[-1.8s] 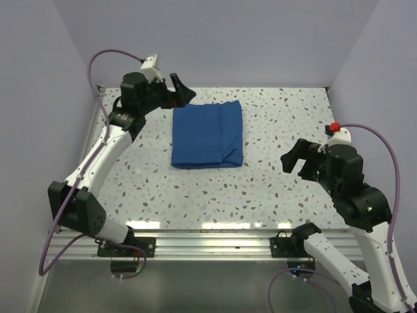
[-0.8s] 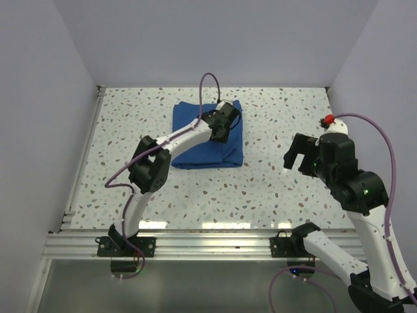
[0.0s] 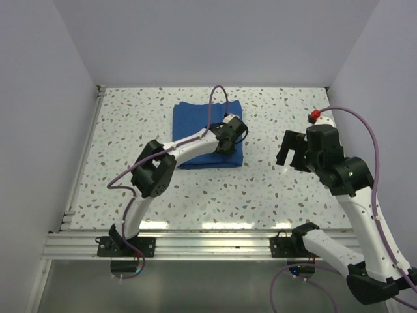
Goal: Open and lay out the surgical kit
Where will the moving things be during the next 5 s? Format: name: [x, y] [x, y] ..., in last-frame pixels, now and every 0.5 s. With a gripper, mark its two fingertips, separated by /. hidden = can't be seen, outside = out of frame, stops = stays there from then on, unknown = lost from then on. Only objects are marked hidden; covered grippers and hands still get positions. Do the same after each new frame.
blue surgical drape: [207, 135] [207, 135] [204, 133] [191, 135] [182, 138] [182, 138] [185, 138] [204, 138] [209, 138] stops
robot's left gripper: [212, 149]/[224, 153] [216, 150]/[216, 150] [176, 121]/[176, 121] [130, 150]/[152, 146] [132, 154]/[155, 149] [134, 159]/[156, 154] [136, 160]/[158, 156] [140, 150]/[162, 146] [142, 149]/[164, 146] [142, 160]/[163, 157] [143, 158]/[164, 156]
robot's right gripper: [278, 155]/[304, 160] [276, 155]/[302, 159] [260, 137]/[284, 141] [224, 132]/[246, 131] [188, 147]/[208, 141] [201, 154]/[206, 152] [208, 146]/[209, 145] [278, 138]/[284, 138] [286, 131]/[309, 135] [265, 106]/[281, 111] [274, 112]/[286, 119]

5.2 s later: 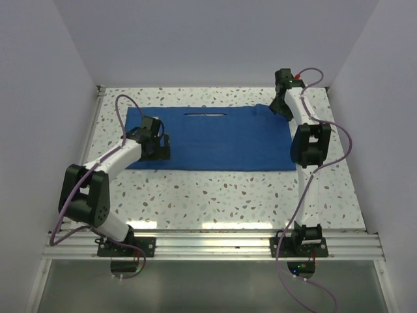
blue surgical drape: [209, 138] [209, 138] [209, 138] [209, 138] [209, 143] [205, 165] [205, 168] stops
robot's left gripper: [144, 159]/[166, 158] [146, 162]/[167, 161] [146, 157]/[167, 156] [146, 128]/[167, 126] [144, 102]/[166, 97] [143, 111]/[165, 105] [137, 127]/[160, 120] [152, 164]/[175, 159] [125, 121]/[145, 113] [118, 128]/[135, 119] [117, 131]/[134, 122]
robot's right gripper: [276, 114]/[288, 120] [278, 118]/[280, 120] [279, 119]/[280, 119] [277, 118]/[277, 118] [277, 188]/[277, 188] [280, 198]/[293, 203] [270, 163]/[294, 171] [244, 110]/[260, 117] [279, 115]/[295, 125] [279, 124]/[293, 132] [277, 121]/[281, 123]

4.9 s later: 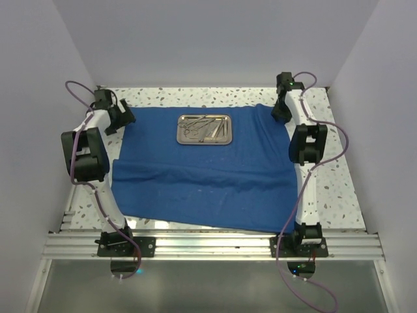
blue surgical drape: [205, 168] [206, 169] [213, 167] [217, 166] [217, 166] [214, 167] [214, 168] [207, 166] [205, 165] [205, 164] [204, 160]
steel instrument tray: [205, 129] [207, 130] [219, 127] [223, 126] [223, 126] [221, 126] [220, 126] [206, 124] [203, 123] [203, 123] [203, 119]
ring-handled steel forceps: [192, 123] [195, 122] [208, 119] [213, 117] [213, 117] [211, 118] [209, 119] [195, 118] [192, 117] [192, 117] [192, 113]
steel surgical scissors: [198, 127] [201, 127] [213, 124] [218, 123] [218, 123] [216, 124] [215, 124] [200, 122] [197, 121] [197, 121] [197, 117]
steel tweezers: [219, 128] [221, 129] [233, 128] [237, 127] [237, 127] [236, 127] [234, 127] [220, 124] [216, 123] [216, 123] [217, 120]
robot's left gripper: [117, 131]/[133, 121] [119, 132]/[135, 122] [124, 127]/[136, 120] [149, 112]/[161, 107] [159, 110]/[159, 110] [152, 113]/[152, 113] [147, 113]/[147, 113] [133, 116]/[133, 116] [132, 115]/[132, 115] [139, 111]/[139, 111] [134, 108]/[134, 108]
robot's right gripper: [277, 121]/[284, 124] [286, 125]/[287, 125] [302, 128]/[317, 133] [306, 134]/[322, 139] [295, 114]/[295, 114] [265, 124]/[265, 124] [292, 127]/[292, 127] [319, 132]/[329, 139] [294, 122]/[294, 123] [260, 108]/[260, 108] [268, 106]/[268, 106]

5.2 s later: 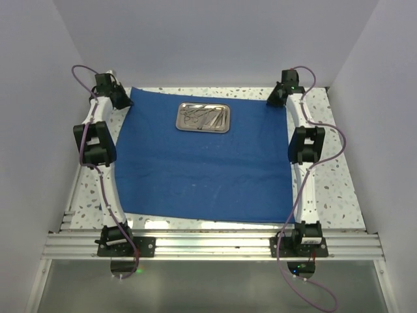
robot's left gripper: [132, 103]/[132, 103] [127, 112]/[128, 112] [103, 98]/[119, 86] [160, 147]/[166, 145] [168, 169]/[170, 169] [168, 181]/[169, 180] [163, 127]/[184, 121] [190, 84]/[205, 83] [191, 98]/[202, 97] [190, 107]/[199, 106] [190, 110]/[196, 110]
robot's right gripper: [268, 104]/[268, 104] [262, 96]/[262, 96] [262, 67]/[278, 77] [239, 148]/[239, 148] [236, 169]/[236, 169] [249, 183]/[249, 183] [238, 147]/[259, 150] [243, 150]/[265, 152] [243, 151]/[265, 153] [244, 155]/[267, 157] [246, 155]/[268, 156]

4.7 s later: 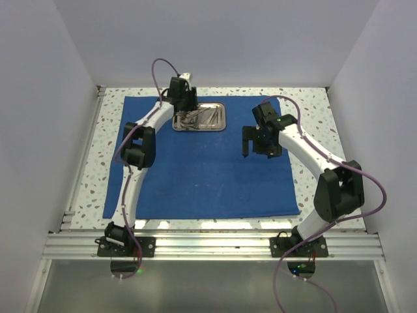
ring-handled steel forceps: [188, 111] [189, 113] [190, 117] [190, 120] [185, 132] [175, 157] [168, 173] stops
steel surgical scissors: [194, 115] [194, 116] [197, 119] stops
robot's left gripper: [189, 107]/[198, 107] [191, 112]/[195, 112] [195, 117]/[195, 117] [194, 120]/[194, 120] [182, 126]/[182, 126] [169, 174]/[169, 174] [171, 153]/[173, 152] [185, 106]/[197, 107] [187, 115]/[197, 117] [189, 119]/[197, 121] [188, 119]/[195, 121]

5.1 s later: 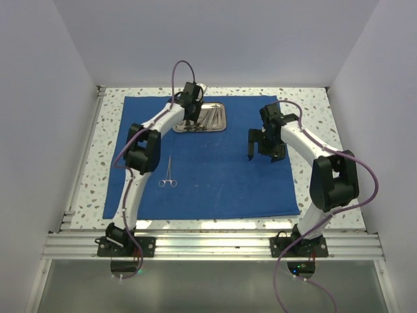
robot's left gripper: [188, 117]/[194, 119] [184, 113]/[192, 115] [194, 112]/[203, 116] [193, 109]/[202, 113] [195, 111]/[202, 114] [198, 117]/[200, 118] [196, 119]/[199, 120] [197, 120]/[197, 120] [189, 120]/[189, 120] [181, 126]/[181, 126] [179, 124]/[185, 125]
robot's right gripper: [250, 159]/[271, 161] [249, 159]/[270, 162] [250, 161]/[271, 163] [252, 168]/[274, 170] [253, 171]/[274, 173] [253, 174]/[274, 177] [254, 176]/[275, 179] [253, 169]/[274, 173] [251, 165]/[272, 169] [249, 162]/[269, 166] [249, 162]/[269, 166]

